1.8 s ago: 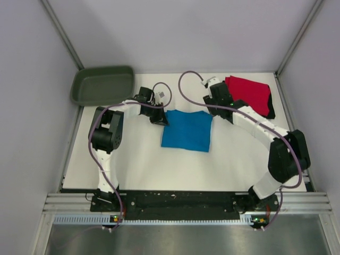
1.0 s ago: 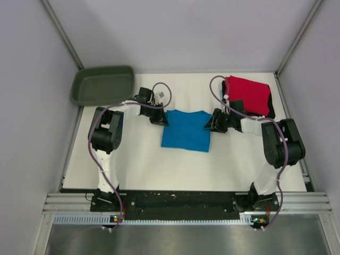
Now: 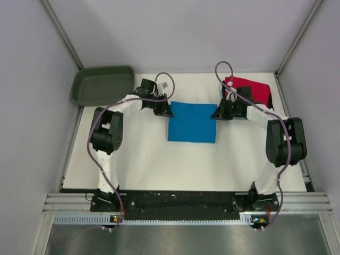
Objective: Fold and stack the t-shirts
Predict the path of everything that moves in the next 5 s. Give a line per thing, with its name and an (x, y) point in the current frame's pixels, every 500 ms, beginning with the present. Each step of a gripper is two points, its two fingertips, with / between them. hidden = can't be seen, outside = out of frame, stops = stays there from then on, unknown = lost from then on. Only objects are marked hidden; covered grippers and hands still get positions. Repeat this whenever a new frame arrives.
folded blue t-shirt: (192, 122) (197, 117) (210, 101) (228, 91) (246, 94) (250, 95) stops
robot's left gripper: (173, 116)/(173, 116) (177, 112)/(177, 112) (188, 98)/(188, 98) (205, 86)/(205, 86) (225, 89)/(225, 89) (231, 87)/(231, 87) (231, 88)/(231, 88) (227, 86)/(231, 87) (216, 74)/(223, 76) (183, 84)/(192, 86) (174, 87)/(182, 89)
robot's right gripper: (211, 118)/(212, 118) (217, 112)/(217, 112) (230, 96)/(230, 96) (249, 87)/(249, 88) (268, 90)/(268, 90) (274, 90)/(275, 90) (271, 93)/(272, 93) (270, 91)/(272, 92) (271, 84)/(278, 86) (229, 61)/(236, 59) (227, 78)/(230, 77)

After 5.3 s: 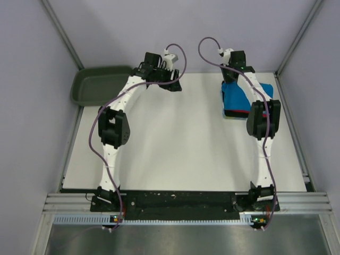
robot's left gripper: (173, 86)/(181, 90) (173, 87)/(181, 90) (173, 87)/(181, 90) (172, 88)/(180, 92) (172, 89)/(180, 92) (171, 91)/(179, 94) (167, 90)/(176, 95) (136, 104)/(148, 108) (118, 126)/(132, 127) (116, 119)/(131, 122) (116, 119)/(130, 121)
robot's right gripper: (224, 80)/(227, 79) (227, 78)/(227, 78) (225, 74)/(226, 74) (217, 72)/(226, 69) (226, 74)/(226, 74) (223, 89)/(223, 89) (220, 85)/(224, 84) (215, 105)/(229, 97) (229, 127)/(246, 126) (234, 124)/(252, 124) (235, 124)/(252, 124)

